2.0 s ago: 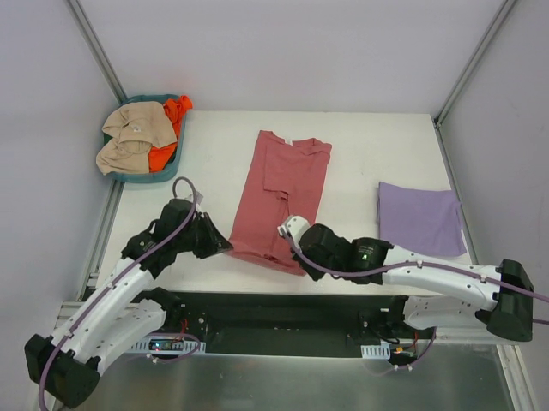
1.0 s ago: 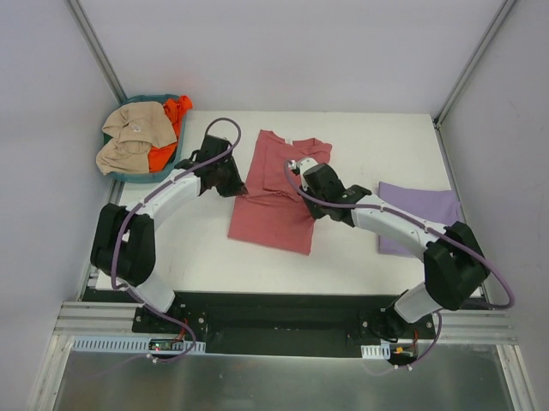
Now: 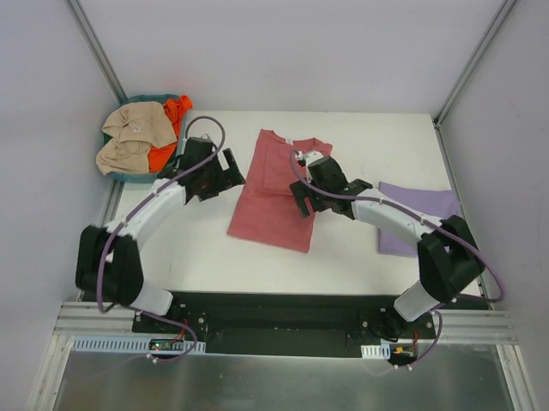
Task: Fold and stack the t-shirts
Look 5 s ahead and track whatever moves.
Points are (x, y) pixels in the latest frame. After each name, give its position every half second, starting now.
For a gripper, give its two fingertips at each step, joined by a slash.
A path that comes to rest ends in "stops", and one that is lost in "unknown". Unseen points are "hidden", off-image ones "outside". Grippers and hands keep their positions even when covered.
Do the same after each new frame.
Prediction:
dusty red t-shirt: (280, 192) (280, 192) (280, 192) (280, 192) (280, 192) (280, 192) (280, 192) (279, 195) (266, 232) (256, 245) (266, 242)
robot's left gripper: (219, 192)/(244, 180) (193, 220)/(218, 205) (203, 231)/(228, 217) (214, 235)/(233, 223) (232, 230)/(233, 230) (233, 230)/(233, 229) (230, 229)/(231, 229) (228, 226)/(228, 226) (196, 218)/(197, 217) (199, 214)/(199, 213) (234, 192)/(234, 192)
robot's right gripper: (301, 208)/(326, 196) (277, 222)/(299, 209) (280, 196)/(302, 187) (290, 225)/(312, 208) (293, 253)/(313, 233) (286, 261)/(299, 240) (293, 259)/(301, 247) (296, 249)/(296, 249) (253, 291)/(253, 291) (264, 279)/(264, 279) (307, 246)/(307, 246)

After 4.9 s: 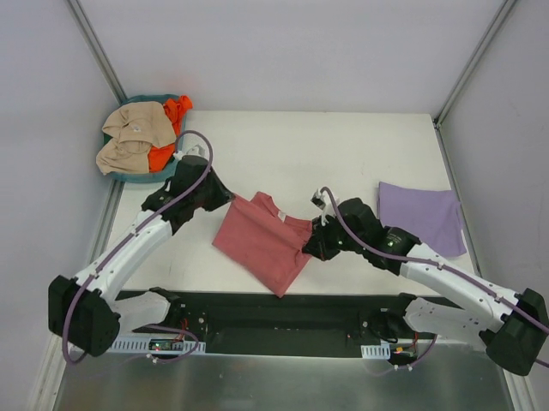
dusty red t-shirt: (266, 242) (269, 238) (272, 233) (274, 231) (274, 231) (268, 227) (291, 233) (334, 226) (362, 210) (379, 199) (395, 189)
robot's left gripper: (231, 195)/(232, 194) (244, 184)/(245, 184) (230, 181)/(256, 170) (235, 204)/(261, 195) (211, 222)/(236, 210) (209, 223)/(234, 211) (204, 221)/(230, 208) (196, 220)/(222, 206) (192, 220)/(218, 205) stops
robot's right gripper: (303, 250)/(303, 250) (317, 230)/(317, 230) (313, 215)/(339, 209) (308, 238)/(332, 243) (294, 242)/(314, 253) (288, 239)/(294, 244) (311, 236)/(312, 236) (364, 212)/(365, 212) (385, 193)/(385, 192) (402, 184)/(403, 183) (418, 179)/(419, 179)

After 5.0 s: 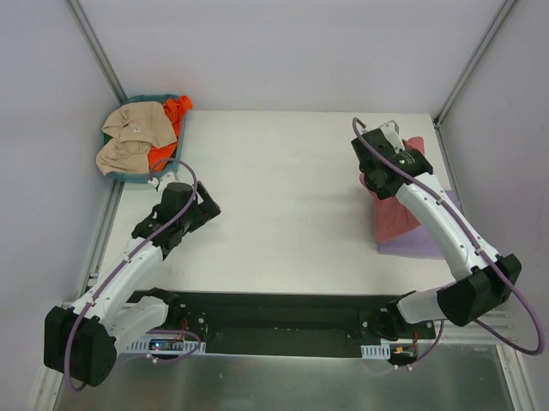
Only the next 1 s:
dusty red t-shirt: (395, 190) (404, 202) (412, 215)
robot's right gripper: (419, 181)/(420, 180) (438, 202)/(439, 202) (431, 201)/(464, 201)

